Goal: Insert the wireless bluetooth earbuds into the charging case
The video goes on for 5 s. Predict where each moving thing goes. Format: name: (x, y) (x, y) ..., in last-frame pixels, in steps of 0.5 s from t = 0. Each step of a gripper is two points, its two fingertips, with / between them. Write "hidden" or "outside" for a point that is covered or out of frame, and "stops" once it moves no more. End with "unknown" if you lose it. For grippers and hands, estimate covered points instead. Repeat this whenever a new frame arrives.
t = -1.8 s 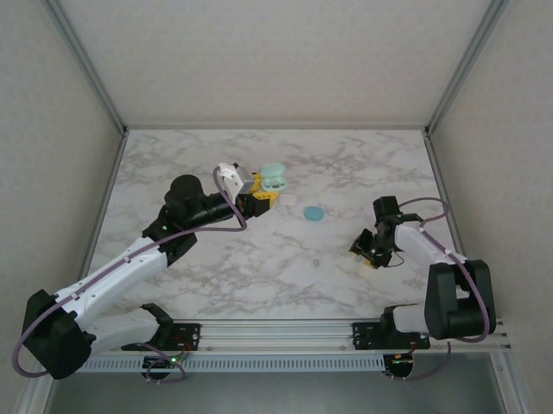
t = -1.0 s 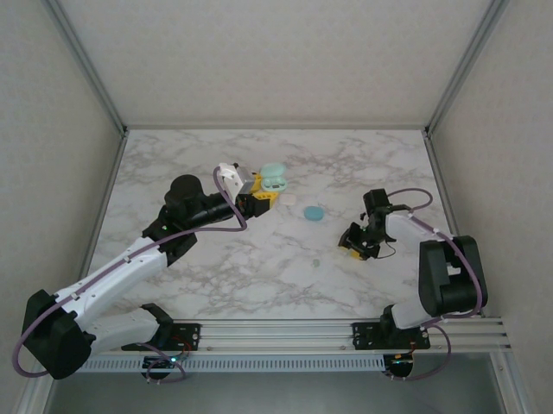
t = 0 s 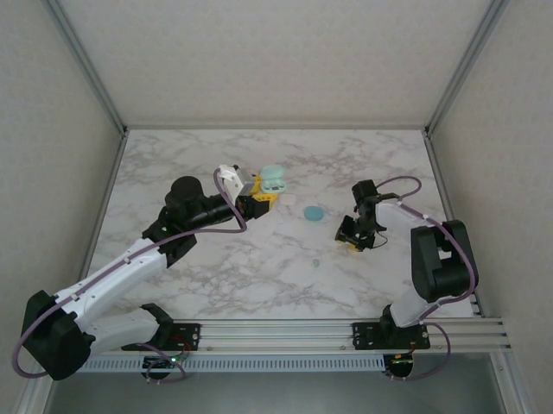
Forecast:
mint green earbud: (342, 248) (342, 248) (341, 248) (341, 248) (339, 241) (307, 216) (298, 205) (292, 199) (284, 195) (275, 192) (270, 190)
robot's right gripper: (340, 243)/(349, 247) (339, 242)/(348, 246) (340, 245)/(348, 247) (341, 246)/(348, 247) (340, 243)/(344, 244) (301, 209)/(303, 211) (297, 198)/(297, 200) (294, 190)/(295, 192) (279, 186)/(281, 187) (274, 182)/(275, 183) (269, 183)/(271, 184)

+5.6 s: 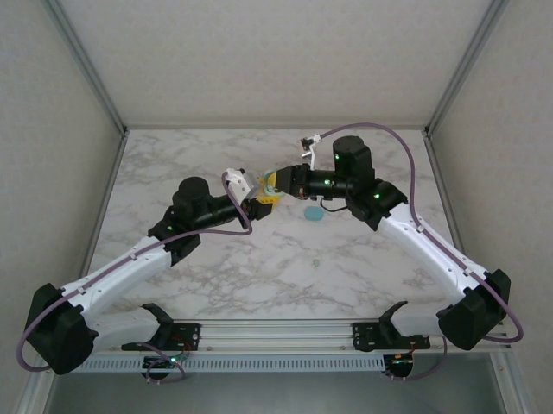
robot's left gripper: (272, 186)/(277, 196) (271, 185)/(277, 195) (271, 185)/(277, 195) (271, 186)/(277, 195) (272, 186)/(277, 196) (272, 186)/(278, 195) (266, 183)/(273, 192) (260, 183)/(267, 192) stops
robot's right gripper: (269, 182)/(271, 183) (267, 181)/(270, 183) (268, 182)/(273, 184) (271, 182)/(276, 184) (270, 182)/(277, 184) (270, 181)/(279, 184) (322, 200)/(334, 202) (318, 259)/(329, 263) (311, 259)/(322, 263) stops

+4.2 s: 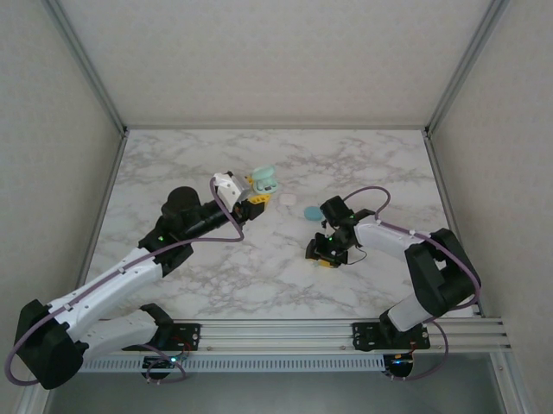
mint green earbud: (315, 263) (312, 262) (309, 260) (304, 257) (299, 254) (296, 254) (294, 254) (289, 254) stops
robot's right gripper: (309, 260)/(320, 264) (308, 260)/(319, 264) (307, 261)/(317, 265) (300, 252)/(311, 255) (299, 250)/(309, 252) (294, 253)/(303, 255) (290, 253)/(298, 254) (285, 250)/(294, 251) stops

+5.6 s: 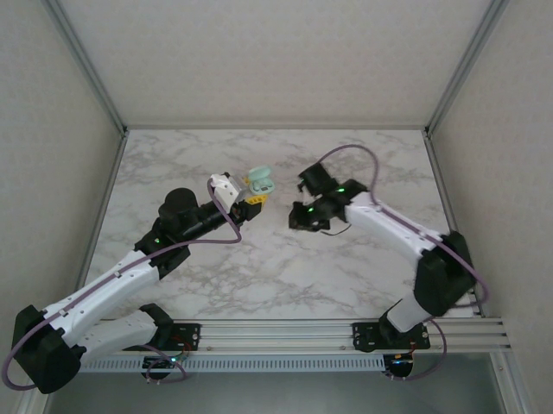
mint green charging case: (261, 180) (273, 187) (281, 191) (281, 191) (282, 191) (282, 192) (282, 192) (282, 192) (284, 193) stops
mint green earbud: (257, 188) (269, 193) (276, 196) (276, 196) (276, 197) (276, 198) (276, 198) (277, 198) (278, 198) hidden hidden
mint green earbud: hidden hidden (298, 194) (293, 195) (289, 196) (288, 197) (287, 198) (288, 198) (289, 198) hidden hidden
robot's left gripper: (257, 184)/(264, 193) (271, 193)/(276, 202) (278, 193)/(282, 204) stops
robot's right gripper: (293, 226)/(297, 227) (304, 188)/(307, 189) (296, 188)/(298, 189) (291, 188)/(293, 189) (288, 188)/(290, 189) (288, 191)/(292, 192) (288, 190)/(293, 192) (291, 185)/(301, 189) (313, 172)/(331, 177) (289, 167)/(305, 175) (283, 178)/(299, 186)

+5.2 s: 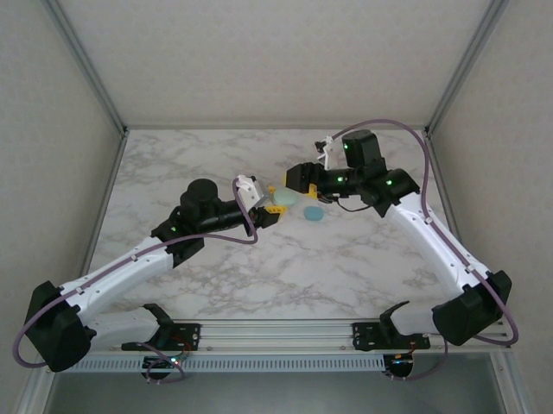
mint green charging case: (285, 198) (283, 193) (283, 191) (284, 198) (286, 216) (288, 235) stops
robot's left gripper: (280, 195)/(285, 206) (281, 191)/(286, 201) (282, 187)/(287, 197) (280, 188)/(288, 203) (262, 179)/(277, 199) (244, 169)/(271, 194) (238, 169)/(267, 193) (232, 169)/(262, 191) (157, 185)/(191, 184) (160, 205)/(191, 204) (163, 202)/(192, 200)
robot's right gripper: (283, 183)/(299, 190) (288, 191)/(294, 200) (285, 188)/(286, 195) (288, 188)/(290, 193) (296, 201)/(299, 205) (288, 231)/(292, 235) (287, 232)/(295, 238) (318, 218)/(336, 226) (370, 211)/(400, 217) (358, 201)/(385, 200) (360, 203)/(389, 205)

